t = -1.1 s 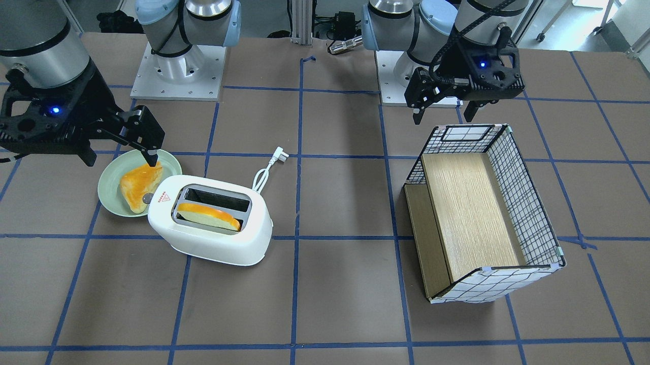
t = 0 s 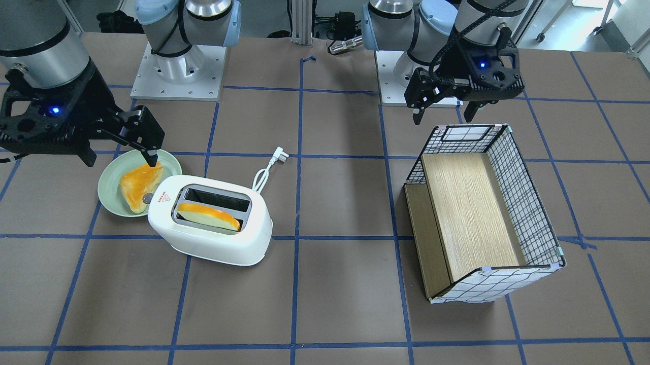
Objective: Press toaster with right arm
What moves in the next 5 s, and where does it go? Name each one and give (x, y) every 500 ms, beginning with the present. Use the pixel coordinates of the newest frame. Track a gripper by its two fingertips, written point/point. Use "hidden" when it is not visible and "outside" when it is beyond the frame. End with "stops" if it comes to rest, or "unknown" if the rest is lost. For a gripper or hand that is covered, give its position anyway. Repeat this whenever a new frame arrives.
robot's right gripper: (152, 163)/(95, 162) (152, 163)/(95, 162) (146, 163)/(89, 164) (110, 168)/(63, 174) (107, 178)/(92, 182) (116, 183)/(114, 183) (142, 186)/(141, 186) (133, 191)/(133, 191) (140, 195)/(140, 195) (143, 198)/(143, 198) (152, 194)/(152, 195)

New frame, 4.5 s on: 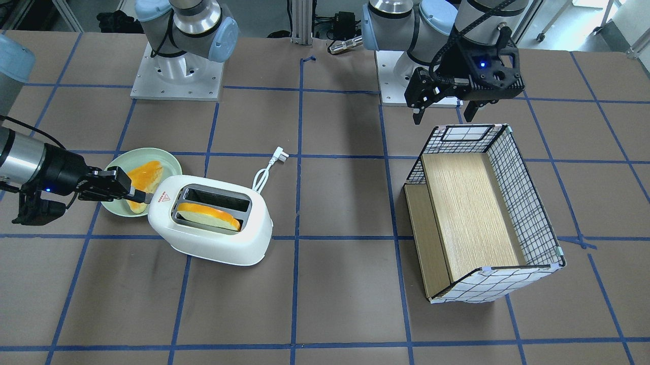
robot's right gripper: (144, 198)/(143, 198) (153, 194)/(152, 194) (154, 193)/(154, 193) (153, 199)/(153, 199) (154, 202)/(154, 202) (158, 203)/(158, 203) (143, 200)/(143, 200) (101, 191)/(100, 191) (31, 167)/(23, 167) (48, 163)/(23, 159) (113, 166)/(59, 156)

